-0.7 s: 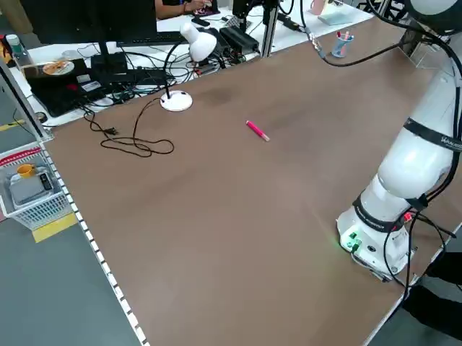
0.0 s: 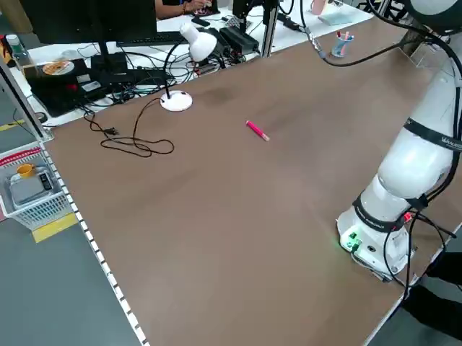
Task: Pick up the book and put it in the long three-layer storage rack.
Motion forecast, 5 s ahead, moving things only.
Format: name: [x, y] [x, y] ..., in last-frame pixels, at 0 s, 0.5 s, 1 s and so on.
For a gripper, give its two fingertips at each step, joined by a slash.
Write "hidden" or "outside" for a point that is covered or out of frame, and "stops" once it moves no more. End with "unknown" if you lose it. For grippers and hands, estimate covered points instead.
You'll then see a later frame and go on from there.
black robot gripper: [243, 31]/[266, 24] [243, 31]/[266, 24] [243, 30]/[266, 24] [242, 27]/[265, 21] [241, 24]/[264, 18] [241, 21]/[264, 14] [241, 19]/[264, 12] stops

